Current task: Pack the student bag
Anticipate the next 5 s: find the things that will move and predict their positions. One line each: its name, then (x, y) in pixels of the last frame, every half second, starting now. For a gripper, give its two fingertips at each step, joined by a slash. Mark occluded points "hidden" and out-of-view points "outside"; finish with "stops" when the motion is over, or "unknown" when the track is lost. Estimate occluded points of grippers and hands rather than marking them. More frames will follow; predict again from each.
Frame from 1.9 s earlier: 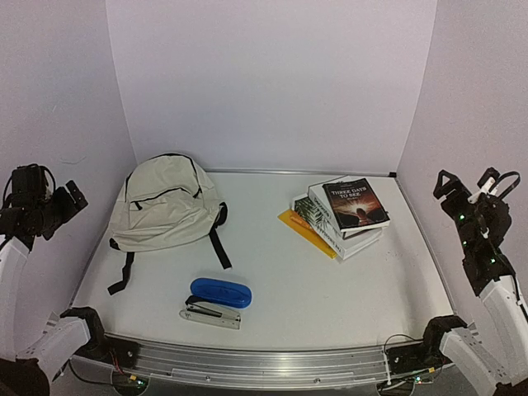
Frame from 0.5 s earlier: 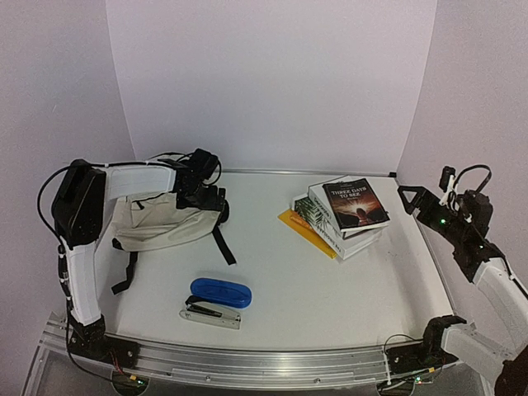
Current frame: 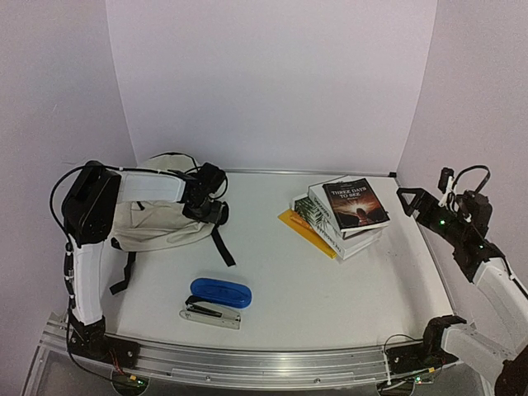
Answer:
cream backpack with black straps: (166, 207) (192, 216) (206, 221) (206, 221) (206, 221) (208, 220) (220, 221) (224, 222) (224, 222) (229, 224) (232, 225)
left gripper: (216, 224)/(221, 220) (218, 245)/(229, 236) (200, 250)/(217, 236) (146, 238)/(168, 220) (132, 218)/(154, 204) (153, 223)/(160, 219) (165, 234)/(174, 227) (159, 231)/(174, 220) (165, 234)/(177, 224) (179, 235)/(183, 232) (184, 236)/(187, 234)
right gripper: (408, 215)/(398, 191) (410, 210)/(399, 186) (386, 208)/(374, 186) (308, 213)/(297, 196) (239, 242)/(230, 228) (231, 254)/(226, 246) (258, 245)/(256, 239) (249, 221)/(243, 209) (221, 231)/(214, 220) (208, 232)/(200, 221) (210, 237)/(202, 223)

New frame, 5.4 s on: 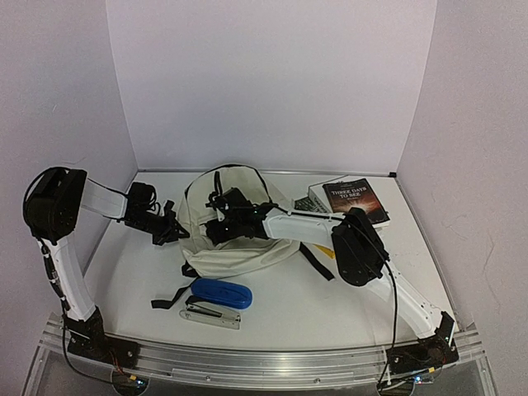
cream backpack with black straps: (233, 226) (234, 226) (234, 226) (233, 227) (233, 228) (233, 228) (232, 228) (228, 229) (224, 232) (218, 237) (213, 241)
blue pencil case: (222, 294) (222, 294) (222, 294) (222, 294) (222, 294) (222, 294) (222, 294) (223, 297) (228, 301) (237, 305) (242, 306)
left gripper: (187, 238)/(190, 235) (188, 238)/(190, 236) (188, 240)/(191, 238) (185, 241)/(189, 239) (176, 243)/(185, 236) (160, 211)/(177, 198) (168, 200)/(184, 192) (175, 206)/(182, 201) (173, 221)/(176, 219) (156, 240)/(165, 234) (138, 229)/(161, 216)
right gripper: (213, 243)/(205, 224) (214, 242)/(206, 224) (220, 239)/(215, 224) (239, 228)/(235, 217) (253, 215)/(249, 206) (252, 205)/(250, 194) (270, 241)/(269, 232) (276, 245)/(275, 238) (276, 233)/(275, 229) (269, 213)/(266, 207) (270, 208)/(263, 196)

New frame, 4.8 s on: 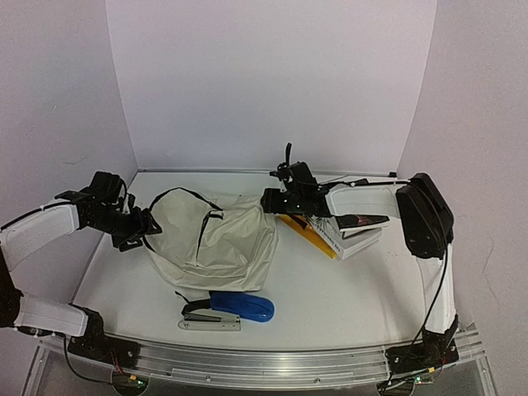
cream backpack with black straps: (213, 241) (213, 241) (213, 241) (216, 242) (224, 243) stops
blue pencil case: (242, 306) (242, 306) (242, 306) (253, 308) (276, 313) (284, 314) stops
left gripper: (144, 243)/(163, 231) (134, 223)/(159, 212) (138, 224)/(155, 218) (142, 227)/(153, 222) (138, 236)/(155, 226) (156, 239)/(176, 230) (185, 241)/(207, 234) (200, 244)/(216, 239) (201, 248)/(206, 245) stops
right gripper: (265, 212)/(261, 201) (275, 223)/(265, 213) (275, 247)/(266, 241) (274, 243)/(269, 238) (279, 232)/(275, 226) (278, 229)/(271, 220) (272, 229)/(262, 217) (263, 234)/(252, 219) (242, 244)/(234, 230) (216, 258)/(212, 245) (213, 259)/(209, 247)

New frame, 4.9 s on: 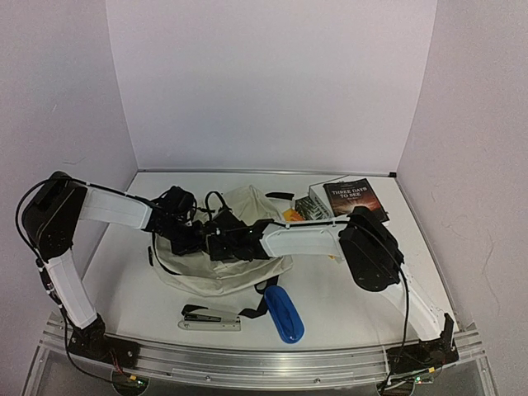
left gripper: (202, 251)/(207, 248) (202, 251)/(207, 248) (201, 251)/(206, 249) (203, 251)/(207, 249) (205, 249)/(209, 247) (205, 248)/(209, 245) (205, 246)/(209, 244) (199, 238)/(211, 229) (186, 232)/(204, 219) (178, 236)/(199, 222) (177, 238)/(197, 224)
right gripper: (212, 259)/(208, 247) (219, 257)/(215, 246) (221, 239)/(219, 233) (223, 242)/(220, 234) (223, 251)/(220, 241) (228, 244)/(226, 237) (237, 241)/(236, 235) (255, 242)/(246, 227) (275, 289)/(258, 275) (280, 333)/(268, 321) (283, 341)/(274, 328)

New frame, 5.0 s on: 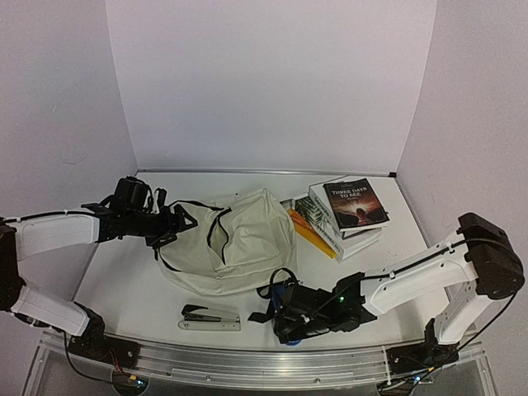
blue pencil case: (285, 315) (287, 299) (274, 284) (265, 281) (266, 281) (256, 269) (223, 234) (184, 225) (175, 226) (180, 227) (190, 228)
left gripper: (177, 238)/(197, 224) (196, 242)/(217, 231) (229, 252)/(248, 242) (244, 265)/(265, 256) (246, 262)/(265, 255) (234, 253)/(253, 245) (195, 226)/(213, 214) (160, 222)/(174, 207) (151, 223)/(165, 209) (157, 224)/(171, 210) (167, 225)/(181, 212)
right gripper: (283, 342)/(275, 328) (295, 330)/(284, 315) (289, 319)/(271, 302) (285, 318)/(263, 301) (284, 318)/(261, 298) (281, 305)/(258, 282) (273, 278)/(261, 254) (232, 265)/(227, 250) (213, 263)/(210, 251) (216, 260)/(212, 250) (225, 254)/(222, 247)

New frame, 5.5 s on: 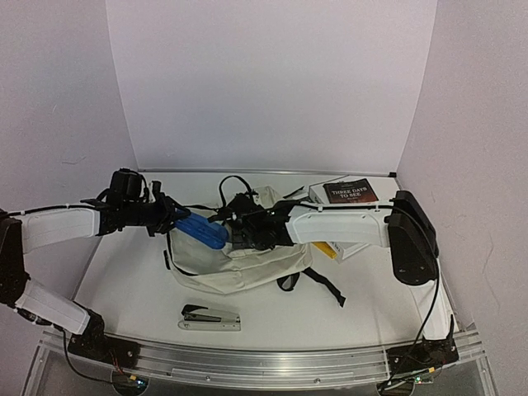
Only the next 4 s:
blue pencil case: (199, 229) (210, 231) (222, 233) (233, 236) hidden hidden hidden (256, 240) hidden
left gripper: (176, 226)/(191, 213) (185, 231)/(198, 218) (194, 236)/(206, 224) (204, 242)/(214, 230) (228, 242)/(232, 235) (234, 242)/(237, 236) (241, 240)/(245, 233) (226, 227)/(239, 215) (173, 227)/(195, 208)
right gripper: (233, 248)/(231, 243) (233, 249)/(230, 244) (232, 249)/(230, 244) (232, 249)/(229, 244) (232, 250)/(230, 245) (234, 249)/(232, 244) (240, 249)/(237, 243) (242, 245)/(239, 237) (233, 274)/(214, 255)

